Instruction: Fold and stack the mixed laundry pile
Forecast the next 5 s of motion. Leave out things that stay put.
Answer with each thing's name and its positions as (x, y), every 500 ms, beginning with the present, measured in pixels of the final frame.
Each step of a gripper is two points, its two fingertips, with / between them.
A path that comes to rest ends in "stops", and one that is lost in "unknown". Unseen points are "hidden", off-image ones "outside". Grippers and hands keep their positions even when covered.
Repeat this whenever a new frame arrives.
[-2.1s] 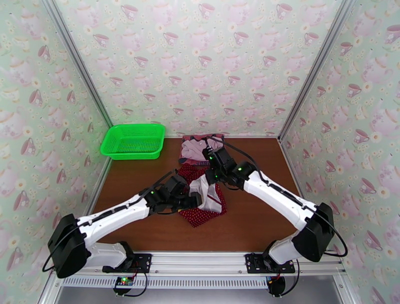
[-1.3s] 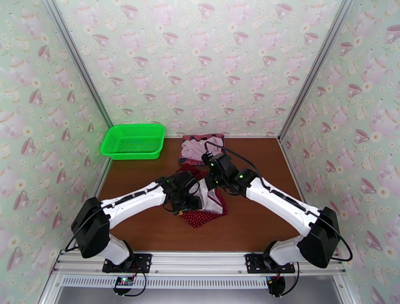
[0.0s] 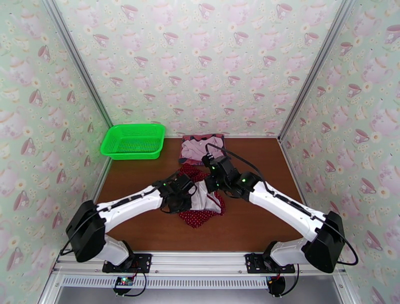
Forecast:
red polka-dot garment: (199, 196) (191, 171) (239, 172) (209, 188) (227, 170) (269, 167) (242, 188) (202, 203) (198, 201) (193, 200) (189, 200)
left gripper: (186, 205)/(184, 207) (153, 163)/(154, 167) (190, 180)/(190, 183) (179, 201)/(179, 203) (211, 197)/(211, 200) (252, 201)/(252, 205) (215, 207)/(216, 210) (172, 228)/(173, 230) (164, 226)/(165, 228) (157, 223)/(159, 226) (154, 217)/(156, 221)
right gripper: (204, 181)/(205, 184) (229, 152)/(229, 155) (260, 138)/(261, 141) (202, 141)/(203, 144) (244, 135)/(245, 138) (277, 132)/(278, 135) (215, 145)/(216, 147) (168, 176)/(169, 178) (165, 171)/(167, 173) (162, 168)/(164, 171) (154, 176)/(157, 182)

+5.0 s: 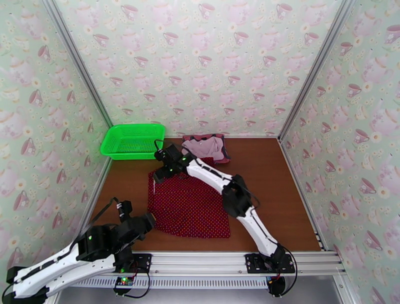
red polka-dot garment: (189, 200) (189, 200) (189, 200) (187, 199) (186, 197) (185, 186) (183, 181) (182, 180) (182, 180) (183, 181) (186, 181)
left gripper: (154, 217)/(156, 221) (153, 215)/(159, 226) (154, 217)/(158, 226) (154, 220)/(156, 222) (151, 214)/(153, 217) (150, 190)/(151, 192) (150, 172)/(153, 172) (147, 177)/(159, 170) (143, 184)/(158, 175) (146, 185)/(157, 180) (152, 184)/(155, 183)
right gripper: (154, 176)/(157, 182) (191, 183)/(198, 191) (212, 207)/(217, 233) (219, 224)/(222, 239) (221, 228)/(221, 231) (217, 196)/(217, 199) (207, 166)/(208, 169) (204, 161)/(205, 168) (199, 159)/(201, 168) (186, 174)/(186, 182) (181, 177)/(181, 183)

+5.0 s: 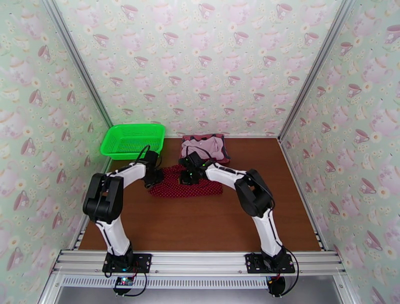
red polka-dot garment: (186, 181) (182, 179) (191, 179) (196, 180) (196, 181) (196, 181) (197, 181) (203, 180) (208, 180) stops
left gripper: (152, 184)/(155, 183) (152, 172)/(155, 171) (171, 168)/(173, 166) (197, 171)/(200, 170) (204, 171)/(209, 169) (202, 164)/(213, 161) (172, 169)/(184, 165) (166, 180)/(177, 174) (181, 182)/(192, 176) (191, 179)/(202, 175) (200, 177)/(210, 174)
right gripper: (181, 177)/(181, 183) (181, 181)/(181, 186) (214, 176)/(214, 181) (211, 177)/(211, 181) (209, 179)/(209, 183) (205, 182)/(205, 188) (191, 183)/(191, 189) (201, 182)/(201, 188) (214, 182)/(214, 188) (216, 185)/(216, 190) (219, 186)/(219, 189)

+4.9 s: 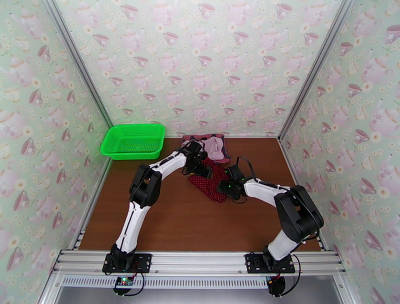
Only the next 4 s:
red polka-dot garment: (210, 180) (211, 176) (209, 157) (204, 141) stops
left gripper: (199, 177)/(210, 174) (203, 175)/(208, 174) (202, 158)/(204, 158) (196, 142)/(197, 143) (192, 146)/(198, 143) (170, 136)/(185, 136) (149, 134)/(170, 138) (138, 152)/(161, 153) (127, 170)/(152, 168)
right gripper: (218, 187)/(218, 191) (221, 180)/(221, 183) (219, 159)/(219, 162) (213, 142)/(213, 145) (213, 142)/(214, 147) (223, 140)/(225, 148) (232, 144)/(239, 151) (238, 156)/(252, 161) (243, 169)/(265, 171)

